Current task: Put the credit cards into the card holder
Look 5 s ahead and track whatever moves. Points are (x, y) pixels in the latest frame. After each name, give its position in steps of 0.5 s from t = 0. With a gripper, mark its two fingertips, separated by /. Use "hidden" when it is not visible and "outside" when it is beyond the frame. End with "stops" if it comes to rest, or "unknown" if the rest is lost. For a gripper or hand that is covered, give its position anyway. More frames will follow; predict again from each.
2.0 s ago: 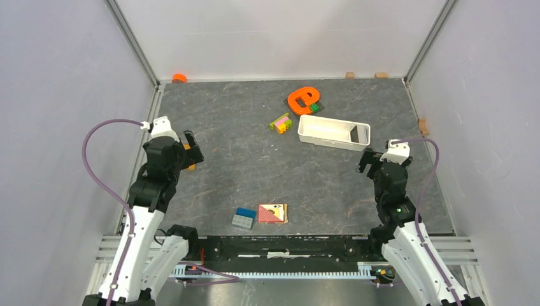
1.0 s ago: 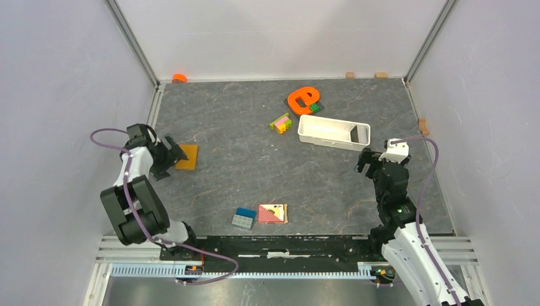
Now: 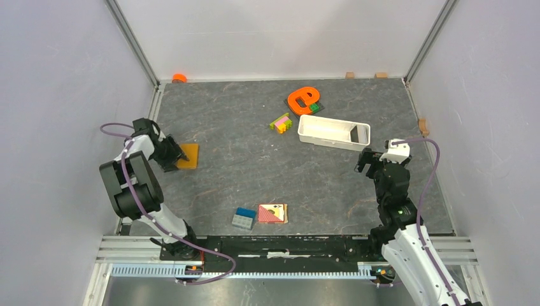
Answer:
orange card holder: (187, 156) (192, 153) (192, 152) (192, 150) (207, 151) (208, 152) (207, 152) (208, 151) (211, 148) (232, 149) (248, 160)
robot's left gripper: (179, 168)/(188, 160) (186, 166)/(194, 160) (188, 166)/(194, 162) (192, 163)/(192, 163) (222, 160)/(222, 160) (214, 158)/(218, 155) (198, 164)/(204, 154) (197, 160)/(202, 151) (202, 149)/(202, 149) (226, 145)/(226, 145) (240, 157)/(240, 157)
robot's right gripper: (361, 153)/(386, 157) (361, 153)/(386, 157) (360, 154)/(386, 157) (360, 154)/(385, 157) (359, 155)/(384, 158) (349, 155)/(373, 154) (349, 154)/(373, 153) (349, 154)/(373, 152) (348, 154)/(372, 153) (326, 159)/(347, 151) (262, 167)/(278, 155)

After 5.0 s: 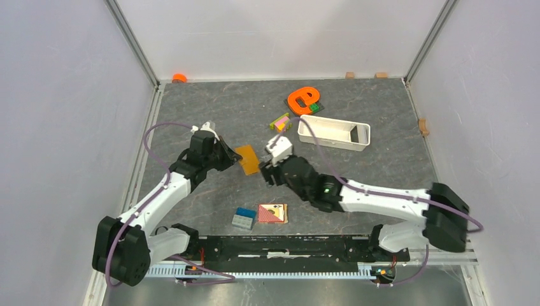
orange card holder: (248, 160) (251, 159) (251, 157) (279, 143) (277, 151) (275, 158) (280, 166) (284, 180) (284, 183) (281, 187) (277, 188)
robot's left gripper: (240, 157)/(240, 157) (244, 158)/(244, 158) (244, 155)/(246, 154) (236, 142)/(249, 139) (260, 139)/(262, 147) (270, 153)/(270, 154) (279, 164)/(279, 164) (283, 176)/(283, 176) (282, 179)/(282, 179) (281, 183)/(281, 183) (278, 187)/(278, 187)
robot's right gripper: (261, 167)/(277, 155) (243, 174)/(257, 161) (256, 164)/(256, 164) (290, 151)/(290, 151) (286, 163)/(286, 163) (283, 171)/(288, 162) (285, 165)/(296, 148) (284, 185)/(290, 169) (287, 190)/(291, 175) (285, 199)/(287, 186) (280, 214)/(280, 200)

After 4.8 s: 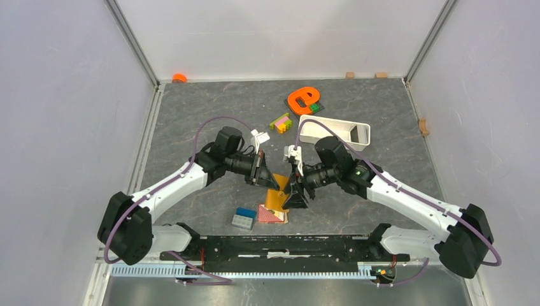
orange card holder: (278, 193) (276, 179) (275, 176) (275, 176) (280, 181) (281, 183) (280, 183) (280, 183) (279, 184) (282, 186) (284, 186)
robot's left gripper: (279, 187)/(279, 187) (276, 173)/(276, 173) (274, 172)/(274, 172) (274, 172)/(274, 172) (263, 182)/(277, 179) (264, 178)/(280, 175) (262, 182)/(279, 179) (261, 183)/(280, 181) (255, 183)/(269, 183) (265, 186)/(266, 186) (271, 183)/(271, 183)
robot's right gripper: (282, 208)/(282, 194) (280, 221)/(280, 208) (283, 183)/(296, 174) (285, 176)/(289, 174) (293, 178)/(293, 178) (290, 178)/(290, 178) (290, 178)/(290, 178) (290, 178)/(290, 178) (297, 176)/(297, 176) (310, 184)/(312, 183) (298, 173)/(305, 170)

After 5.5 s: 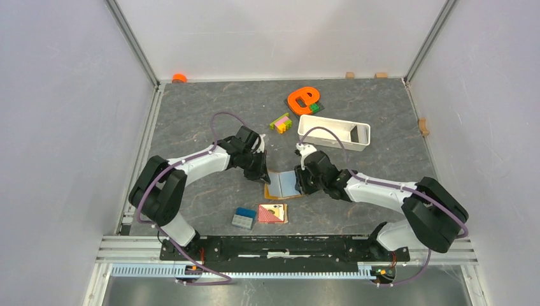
robot's right gripper: (296, 187)/(302, 184) (319, 148)/(333, 144) (349, 135)/(363, 133) (353, 132)/(368, 130) (353, 135)/(367, 132) (350, 136)/(364, 135) (350, 136)/(363, 135) (351, 136)/(363, 135) (352, 135)/(363, 134) (354, 134)/(363, 133) (356, 133)/(362, 133)

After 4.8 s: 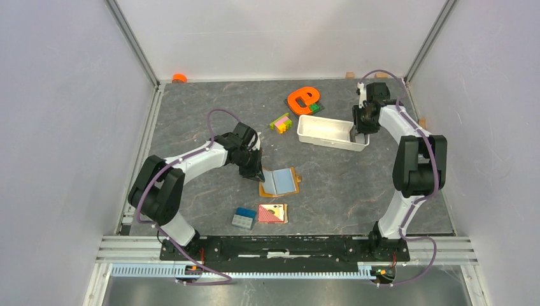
silver credit card: (359, 134) (359, 134) (364, 134) (357, 125) (321, 143) (299, 153) (292, 154) (287, 166) (281, 178) (273, 184) (268, 184)
robot's left gripper: (264, 180)/(264, 180) (264, 180)/(264, 180) (264, 181)/(264, 181) (253, 179)/(262, 179) (249, 166)/(263, 167) (281, 154)/(289, 156) (291, 152)/(292, 153) (291, 157)/(291, 157) (281, 178)/(281, 178) (268, 185)/(268, 185) (267, 185)/(267, 185)
robot's right gripper: (355, 133)/(362, 133) (360, 132)/(363, 132) (371, 128)/(371, 128) (373, 112)/(373, 112) (311, 147)/(311, 147) (299, 146)/(299, 146) (296, 150)/(296, 150) (301, 154)/(312, 150) (301, 176)/(316, 171) (286, 180)/(302, 172) (299, 179)/(303, 177)

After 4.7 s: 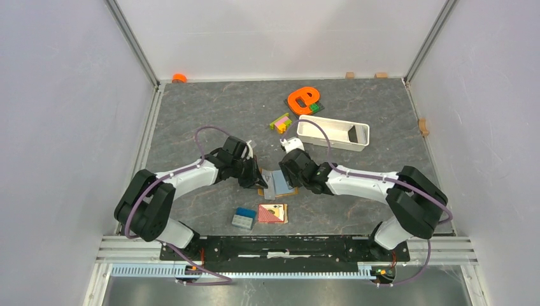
silver credit card: (268, 185) (268, 183) (272, 181) (273, 182) (273, 183) (273, 183) (273, 183) (273, 183) (275, 182) (277, 181) (280, 180)
robot's left gripper: (267, 187)/(267, 187) (267, 184)/(267, 184) (270, 180)/(270, 180) (268, 182)/(268, 182) (269, 183)/(269, 183) (270, 183)/(270, 183) (271, 182)/(271, 182) (271, 182)/(271, 182) (271, 180)/(271, 180) (272, 180)/(272, 180) (278, 180)/(278, 179)
robot's right gripper: (290, 178)/(303, 172) (303, 178)/(303, 178) stops

